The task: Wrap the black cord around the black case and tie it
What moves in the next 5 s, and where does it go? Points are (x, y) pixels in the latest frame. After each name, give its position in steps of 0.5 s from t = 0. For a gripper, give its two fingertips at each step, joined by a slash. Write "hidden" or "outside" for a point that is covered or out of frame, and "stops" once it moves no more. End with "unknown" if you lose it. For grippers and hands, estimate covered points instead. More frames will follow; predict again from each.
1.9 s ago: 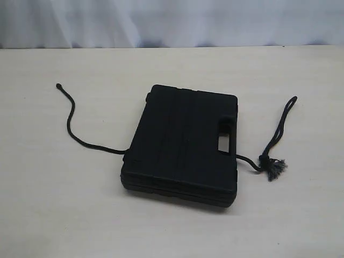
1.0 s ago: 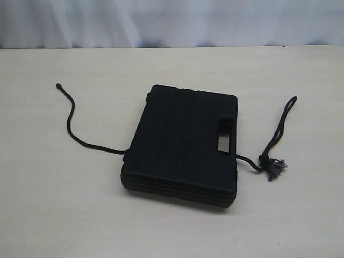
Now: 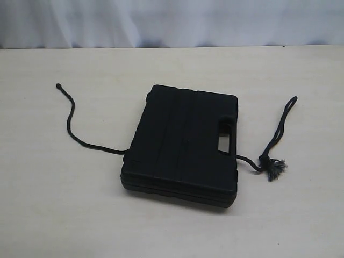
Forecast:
black plastic case: (182, 145) (182, 145) (182, 145) (182, 145) (182, 145) (182, 145) (183, 145) (183, 138) (182, 127) (180, 120) (181, 116)
robot's left gripper: outside outside outside (96, 56)/(96, 56) (122, 87)/(122, 87) (105, 86)/(118, 101) (126, 87)/(139, 101) (117, 87)/(129, 102) (100, 81)/(111, 98) (126, 104)/(137, 123) (149, 132)/(159, 166)
robot's right gripper: outside outside outside (295, 96)/(297, 95) (230, 133)/(254, 131) (220, 140)/(244, 139) (219, 147)/(239, 147) (220, 130)/(229, 131) (215, 109)/(226, 112) (210, 90)/(221, 95) (209, 88)/(220, 94)

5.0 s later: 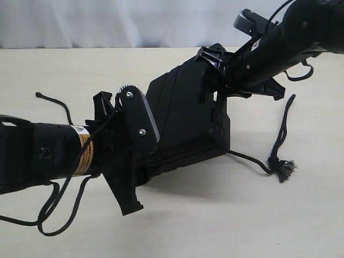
black plastic case: (181, 116) (181, 116) (181, 116) (180, 115) (180, 115) (180, 115) (177, 113) (174, 111) stops
robot's left gripper: (149, 132)/(159, 166) (159, 140)/(167, 186) (156, 125)/(165, 170) (147, 126)/(157, 171) (148, 128)/(159, 173) (158, 126)/(173, 167) (163, 126)/(179, 168) (148, 109)/(169, 156) (143, 117)/(160, 152) (144, 117)/(162, 152) (145, 118)/(163, 153)
robot's right gripper: (209, 88)/(220, 94) (209, 88)/(220, 93) (209, 88)/(220, 94) (208, 87)/(219, 93) (208, 87)/(219, 92) (208, 87)/(219, 92) (205, 87)/(215, 93) (192, 85)/(201, 94) (191, 84)/(200, 94) (193, 84)/(202, 93) (196, 85)/(206, 93)

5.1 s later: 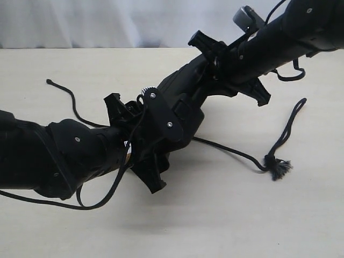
black cord: (190, 132) (190, 132) (190, 132) (189, 132) (187, 133) (182, 135) (178, 138) (175, 139) (177, 133) (172, 115) (169, 109)
robot's right gripper: (197, 85)/(207, 93) (196, 77)/(225, 94) (288, 109)/(326, 116) (274, 139)/(295, 145) (280, 135)/(283, 136) (271, 136)/(274, 135) (241, 156)/(243, 154) (239, 156)/(241, 154) (246, 142)/(248, 141) (230, 111)/(232, 110) (211, 102)/(214, 101)

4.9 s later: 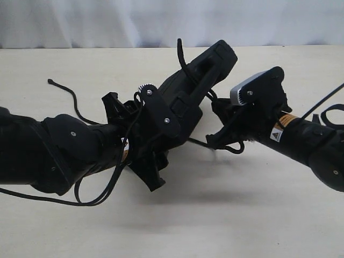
black plastic case: (176, 108) (177, 109) (176, 106) (174, 104) (177, 107) (180, 112) (180, 112) (180, 112) (179, 119) (178, 135) (178, 141)
robot's left gripper: (147, 121)/(165, 156) (149, 122)/(167, 157) (149, 125)/(172, 166) (156, 116)/(185, 158) (137, 71)/(177, 112) (136, 33)/(177, 49) (179, 76)/(198, 64) (200, 71)/(206, 70) (202, 70)/(202, 70) (200, 69)/(201, 69) (205, 69)/(205, 69)
robot's right gripper: (214, 106)/(217, 104) (210, 102)/(212, 100) (210, 103)/(212, 102) (210, 103)/(213, 102) (211, 105)/(213, 103) (211, 107)/(214, 106) (211, 107)/(214, 106) (211, 107)/(214, 106) (210, 118)/(235, 108) (231, 118)/(262, 105) (221, 116)/(249, 101)

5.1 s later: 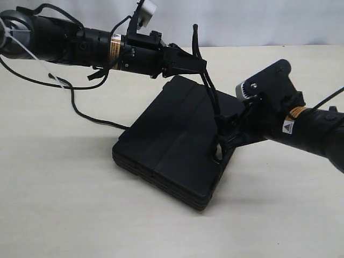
robot's left gripper: (205, 68)/(206, 68) (200, 63)/(200, 63) (195, 80)/(195, 80) (190, 90)/(191, 91) (184, 84)/(193, 90) (179, 78)/(190, 84) (188, 65)/(193, 72) (187, 46)/(191, 53) (190, 46)/(195, 53) outside/(189, 13) (177, 21)/(177, 21)
robot's right gripper: (216, 121)/(244, 105) (205, 114)/(220, 104) (211, 110)/(213, 108) stops

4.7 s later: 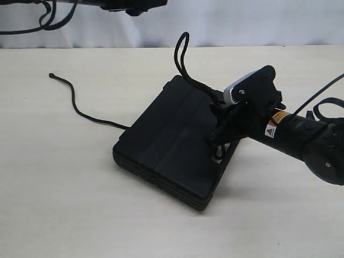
robot's left gripper: outside (199, 26)/(199, 26) (186, 50)/(186, 50) (164, 58)/(164, 58) (171, 64)/(171, 64) (136, 62)/(136, 62) (173, 20)/(173, 20) (174, 60)/(174, 60) (189, 63)/(189, 63) (205, 59)/(205, 59) (215, 72)/(215, 72)

